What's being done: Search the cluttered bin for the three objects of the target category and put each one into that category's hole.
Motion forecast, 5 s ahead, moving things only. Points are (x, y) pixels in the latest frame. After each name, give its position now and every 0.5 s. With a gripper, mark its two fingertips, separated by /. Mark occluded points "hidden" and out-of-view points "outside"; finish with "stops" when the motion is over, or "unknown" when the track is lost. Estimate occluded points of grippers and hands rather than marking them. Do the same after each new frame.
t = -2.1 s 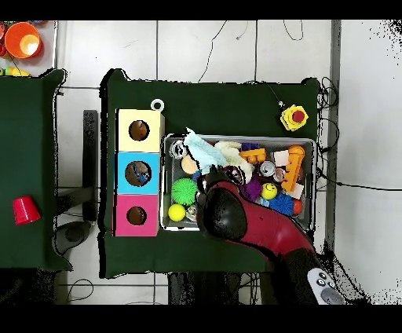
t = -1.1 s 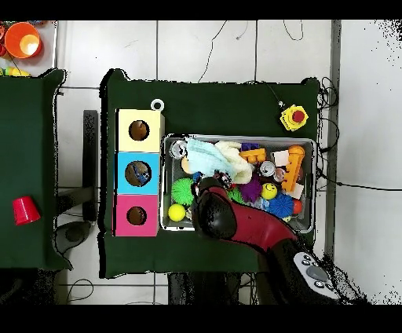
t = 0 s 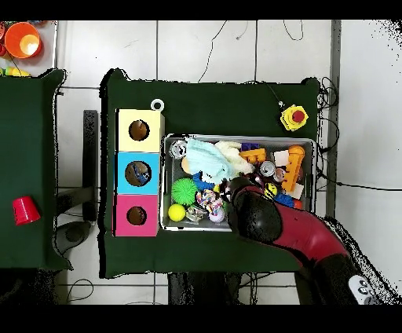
robot gripper: (222, 186)/(242, 175) (242, 195)/(257, 181) (262, 197)/(275, 182) (266, 201)/(279, 184) (272, 210)/(283, 194) (266, 225)/(276, 209) (251, 228)/(263, 212) (242, 222)/(256, 207) (240, 219)/(256, 205) (243, 216)/(259, 202) (248, 213)/(263, 200)

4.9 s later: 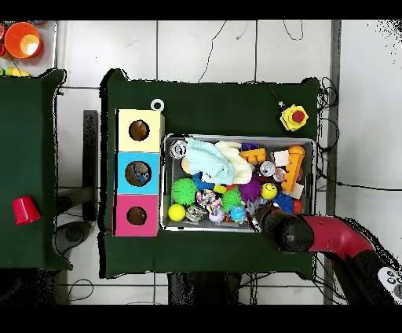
crumpled clear plastic wrapper: (255, 204) (255, 204) (255, 204) (255, 204) (259, 202) (259, 198) (244, 193) (224, 189) (214, 187) (212, 187) (211, 177)
purple spiky ball: (251, 190) (251, 190) (251, 190) (251, 189) (255, 189) (257, 187) (242, 183) (222, 180) (212, 178) (211, 178) (213, 171)
light blue cloth: (209, 160) (209, 160) (209, 160) (209, 160) (209, 160) (209, 160) (208, 160) (204, 158) (203, 157) stops
robot gripper: (248, 214)/(263, 200) (250, 212)/(264, 198) (250, 209)/(261, 199) (254, 203)/(259, 199) (258, 202)/(263, 198) (258, 199)/(263, 195) (242, 195)/(247, 191) (222, 190)/(227, 187) (211, 189)/(216, 185) (209, 188)/(214, 185) (209, 179)/(214, 175)

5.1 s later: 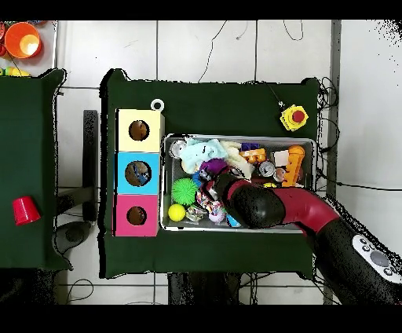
crumpled clear plastic wrapper: (210, 175) (220, 154) (233, 130) (240, 129) (266, 131) (282, 151) (259, 168) (245, 179) (240, 181) (238, 186) (237, 188)
purple spiky ball: (213, 170) (220, 150) (228, 124) (234, 123) (260, 125) (278, 142) (258, 158) (245, 170) (237, 171) stops
robot gripper: (209, 177)/(214, 173) (219, 156)/(224, 152) (231, 132)/(236, 128) (238, 131)/(243, 127) (264, 132)/(269, 129) (279, 152)/(284, 148) (256, 169)/(261, 165) (243, 180)/(248, 177) (238, 183)/(243, 179) (231, 190)/(245, 180) (228, 192)/(247, 179)

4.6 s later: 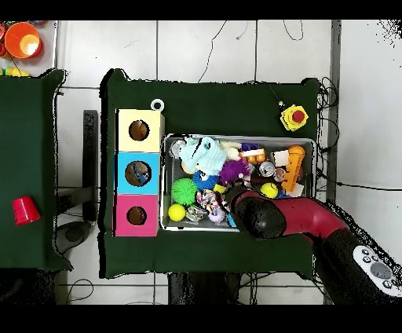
crumpled clear plastic wrapper: (237, 187) (237, 189) (237, 191) (236, 192) (236, 192) (235, 191) (233, 190) (225, 185) (229, 178) (234, 172) (234, 173)
purple spiky ball: (234, 171) (234, 171) (235, 171) (235, 171) (235, 171) (235, 171) (234, 170) (230, 167) (231, 158) (232, 152) (233, 153)
robot gripper: (228, 192)/(246, 180) (229, 191)/(248, 179) (237, 190)/(254, 177) (243, 198)/(259, 184) (244, 208)/(258, 193) (243, 209)/(256, 193) (238, 204)/(248, 191) (232, 194)/(238, 188) (237, 185)/(241, 180) (240, 180)/(244, 175) (238, 181)/(242, 176)

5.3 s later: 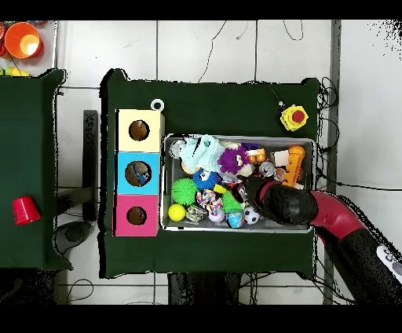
crumpled clear plastic wrapper: (232, 179) (224, 188) (222, 188) (222, 188) (222, 189) (222, 190) (222, 190) (222, 190) hidden hidden (222, 190)
robot gripper: (234, 186)/(238, 181) (225, 194)/(229, 188) (222, 194)/(227, 188) (217, 196)/(229, 183) (220, 199)/(236, 185) (225, 210)/(242, 197) (211, 214)/(231, 205) (204, 199)/(225, 193) (210, 185)/(232, 180) (213, 183)/(236, 180) (208, 192)/(231, 190)

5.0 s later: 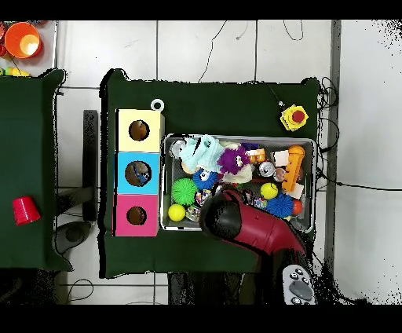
crumpled clear plastic wrapper: (222, 190) (222, 190) (222, 190) (222, 190) (222, 190) (224, 190) (226, 191) (225, 191) (219, 190) (194, 188) (153, 201)
robot gripper: (208, 192)/(231, 190) (205, 196)/(229, 195) (205, 197)/(228, 197) (205, 195)/(228, 197) (205, 193)/(227, 197) (210, 191)/(227, 196) (218, 192)/(226, 194) (219, 192)/(225, 194) (214, 193)/(221, 195) (191, 193)/(197, 193) (150, 204)/(156, 206)

